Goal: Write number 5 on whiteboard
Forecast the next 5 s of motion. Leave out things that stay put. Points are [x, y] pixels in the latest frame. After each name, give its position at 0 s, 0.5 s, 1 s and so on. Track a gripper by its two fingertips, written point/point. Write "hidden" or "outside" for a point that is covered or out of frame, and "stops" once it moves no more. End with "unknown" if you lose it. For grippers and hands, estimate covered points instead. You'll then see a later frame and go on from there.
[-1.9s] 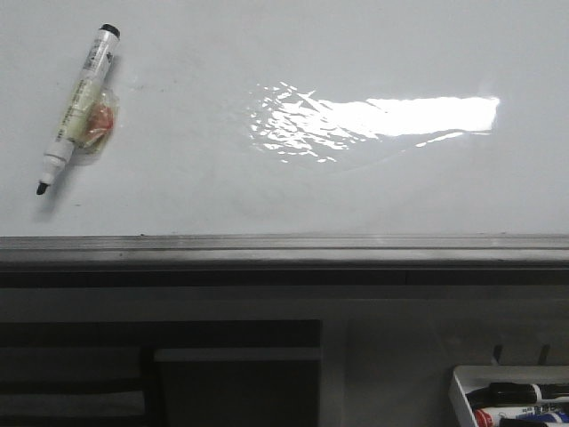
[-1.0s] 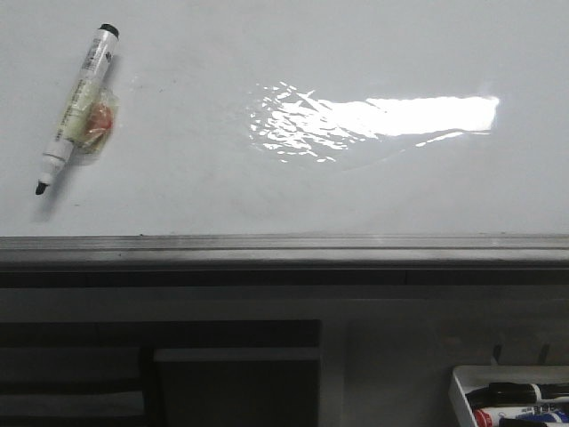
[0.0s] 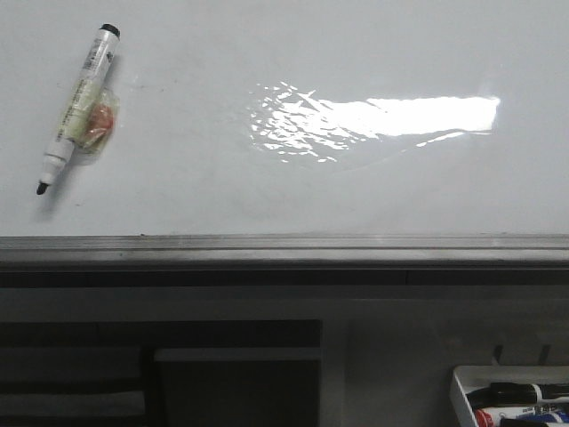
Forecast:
white marker with taped red magnet: [81, 110] [81, 110] [81, 110] [81, 110] [81, 110] [85, 110] [92, 109] [111, 117] [175, 119] [210, 109] [201, 107]
robot's left gripper: outside outside outside outside outside [26, 101]/[77, 102] [107, 148]/[131, 149] [133, 157]/[144, 159] [190, 150]/[196, 165] [238, 149]/[242, 171] [239, 154]/[243, 176]
robot's right gripper: outside outside outside outside outside outside outside outside outside [400, 146]/[436, 112] [317, 170]/[331, 158]

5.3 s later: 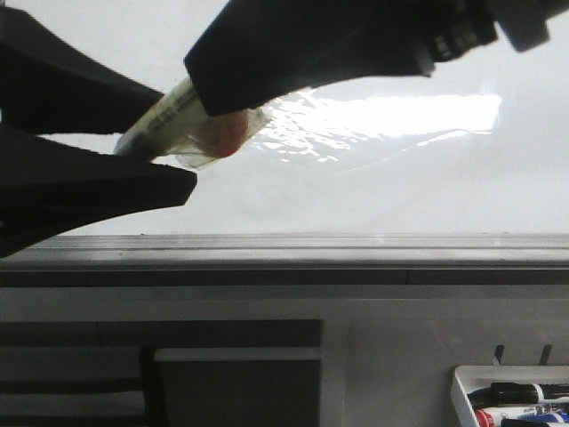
white marker with taped red magnet: [196, 105] [227, 12] [234, 55] [247, 98] [236, 94] [230, 44] [244, 39] [259, 47] [276, 48] [247, 72] [194, 112]
robot's left gripper: [233, 129]/[244, 185] outside/[99, 23] outside outside outside outside outside outside outside [99, 22]/[133, 70] [199, 102]/[231, 151]
robot's right gripper: [307, 164]/[322, 153] [316, 47]/[331, 47] [293, 22]/[306, 23] [311, 117]/[324, 117] [279, 147]/[293, 145] [293, 54]/[307, 55] [308, 65]/[321, 66] [324, 73]/[337, 73] [353, 72]/[365, 74] [291, 99]/[305, 96] [267, 143]/[282, 137]

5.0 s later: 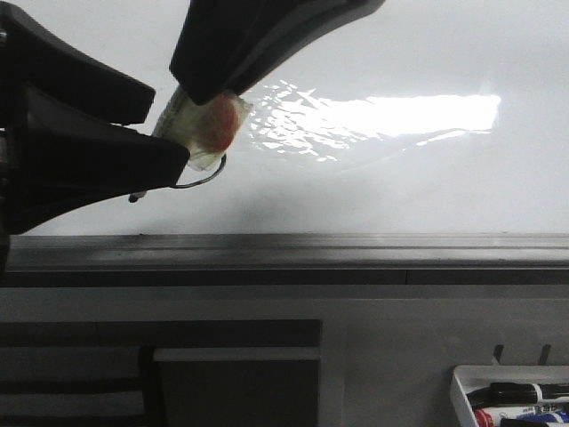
white marker with taped red magnet: [194, 112] [136, 116] [78, 119] [34, 122] [47, 124] [60, 126] [66, 126] stops
robot's left gripper: [199, 102]/[231, 151] [218, 127]/[227, 143] [177, 131]/[186, 140] [76, 166]/[88, 161] [105, 164]/[116, 161] [94, 150]/[132, 138] [22, 60]/[60, 40] outside stops
robot's right gripper: [267, 143]/[282, 137] [262, 137]/[276, 132] [215, 81]/[285, 73] [256, 11]/[311, 12] [255, 11]/[310, 13] [256, 14]/[311, 16] outside [546, 111]/[546, 111] outside stops

